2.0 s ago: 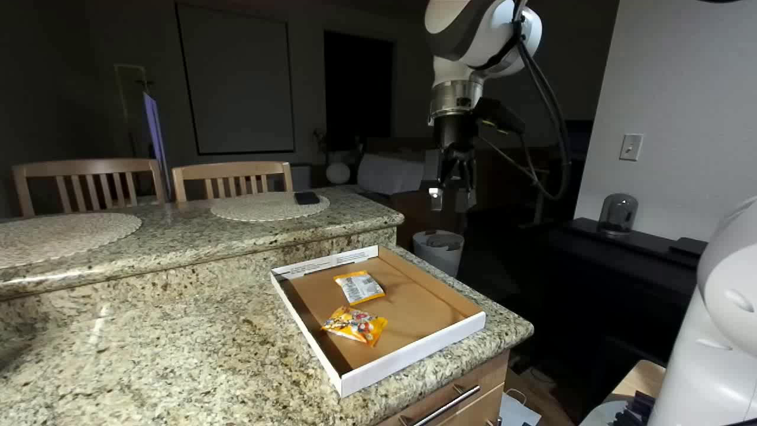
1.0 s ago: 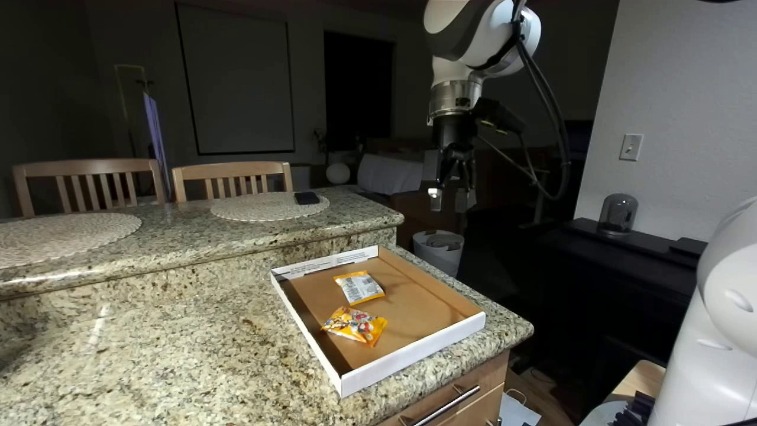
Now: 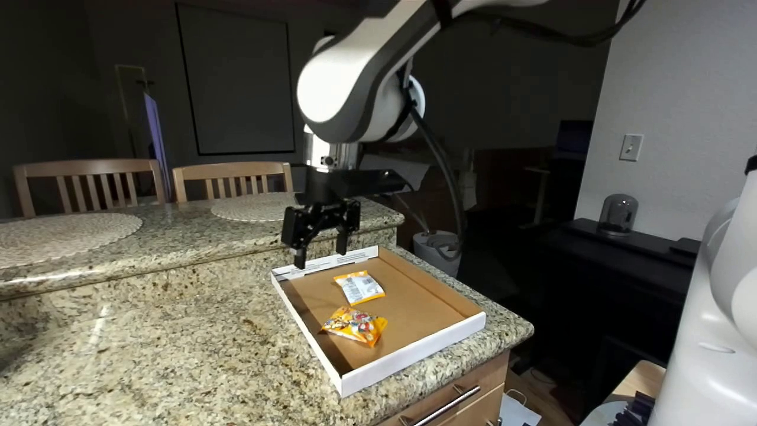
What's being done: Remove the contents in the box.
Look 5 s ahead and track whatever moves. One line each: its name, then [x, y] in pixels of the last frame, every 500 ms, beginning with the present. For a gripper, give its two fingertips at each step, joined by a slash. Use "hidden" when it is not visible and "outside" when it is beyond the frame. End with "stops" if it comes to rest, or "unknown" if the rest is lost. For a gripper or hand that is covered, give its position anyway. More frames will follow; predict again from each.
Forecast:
orange snack packet: [355, 325] [355, 325] [355, 325] [355, 325] [355, 325] [356, 325] [356, 326] [355, 327] [354, 328] [344, 330] [333, 297]
gripper: [341, 253]/[303, 265] [338, 261]/[298, 269] [345, 278]/[310, 291] [351, 300]/[327, 323] [347, 306]/[336, 336] [339, 307]/[334, 339] [333, 316]/[332, 336] [330, 325]/[330, 329] [326, 325]/[326, 328] [313, 320]/[312, 323] [316, 289]/[314, 290]

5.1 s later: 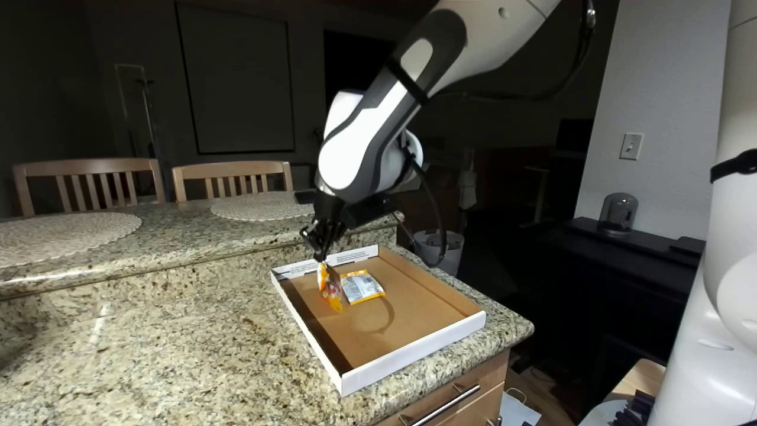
orange snack packet: [330, 286] [316, 286] [316, 286] [316, 286] [316, 286] [316, 286] [316, 286] [316, 286] [313, 285] stops
gripper: [321, 259]/[318, 260] [335, 188]/[333, 188] [335, 232]/[329, 233] [325, 264]/[301, 264] [324, 265]/[288, 259] [337, 286]/[299, 279] [325, 294]/[286, 286] [327, 291]/[289, 282] [330, 292]/[294, 284] [321, 295]/[289, 291] [318, 297]/[304, 296]

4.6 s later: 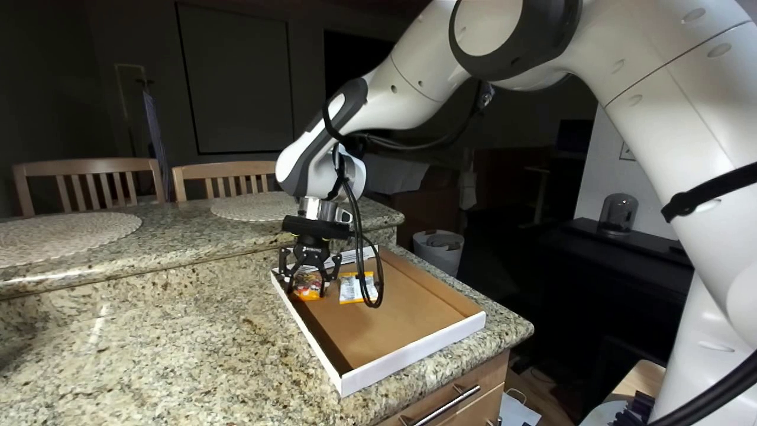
orange snack packet: [307, 286] [309, 285] [308, 282] [307, 277] [305, 258] [304, 210] [298, 185] [282, 217] stops
gripper: [321, 296]/[292, 293] [317, 297]/[306, 296] [313, 295]/[311, 295] [312, 284]/[309, 284] [309, 270]/[306, 270] [310, 220]/[308, 220] [304, 196]/[302, 196] [288, 203]/[276, 201] [307, 214]/[280, 208] [344, 248]/[315, 246] [359, 282]/[329, 280]

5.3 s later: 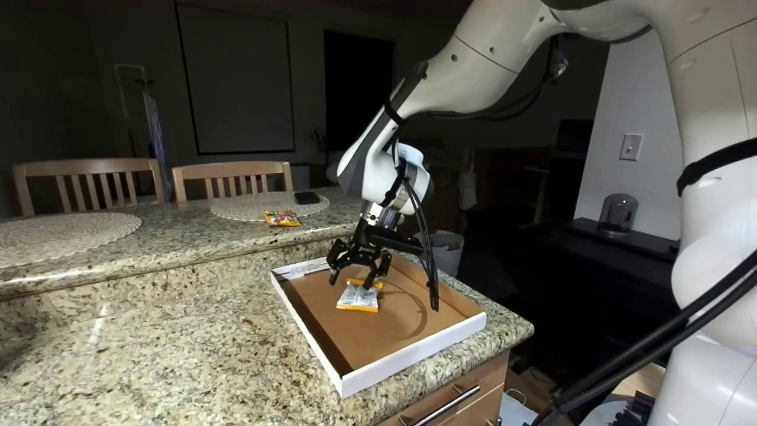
white and orange snack packet: [360, 296] [363, 301] [363, 301] [363, 301] [363, 301] [354, 297] [348, 298] [342, 298] [338, 295] [328, 277] [316, 241]
shallow cardboard box: [373, 314] [373, 314] [373, 314] [373, 314] [373, 314] [373, 314] [365, 315] [357, 317] stops
gripper: [364, 289]/[332, 284] [368, 291]/[336, 284] [379, 282]/[346, 275] [388, 310]/[351, 300] [386, 307]/[351, 297] [373, 307]/[338, 299] [365, 310]/[340, 304] [357, 310]/[348, 309] [350, 308]/[350, 308] [335, 283]/[334, 283] [325, 247]/[325, 247]

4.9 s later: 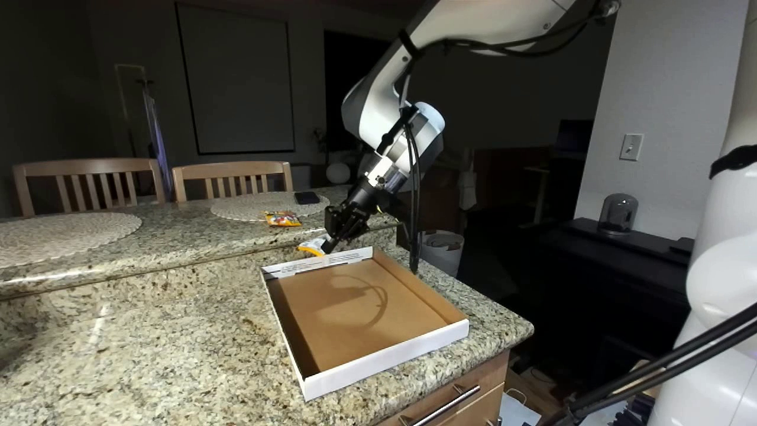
white and orange snack packet: [316, 246] [316, 207] [315, 216] [315, 226] [321, 257] [328, 278] stops
gripper: [325, 252]/[325, 252] [324, 212]/[324, 212] [318, 195]/[318, 195] [314, 197]/[307, 192] [321, 207]/[305, 198] [336, 237]/[318, 228] [328, 267]/[310, 258] [316, 270]/[290, 270] [322, 267]/[292, 278] [340, 262]/[311, 279] [337, 267]/[308, 286]

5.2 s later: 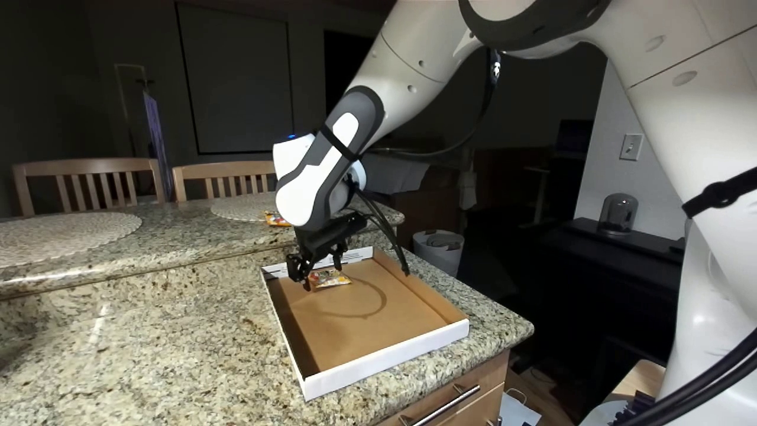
white and orange snack packet: [328, 278] [331, 278] [336, 278] [340, 277] [333, 270] [315, 238] [312, 201] [314, 200] [307, 210] [309, 217] [309, 217]
gripper: [338, 270]/[309, 288] [339, 274]/[315, 290] [333, 280]/[322, 287] [329, 285]/[328, 285] [320, 270]/[320, 270] [310, 225]/[310, 225] [318, 191]/[318, 191] [322, 187]/[322, 187] [303, 196]/[293, 200] [300, 192]/[275, 198] [316, 238]/[283, 241]

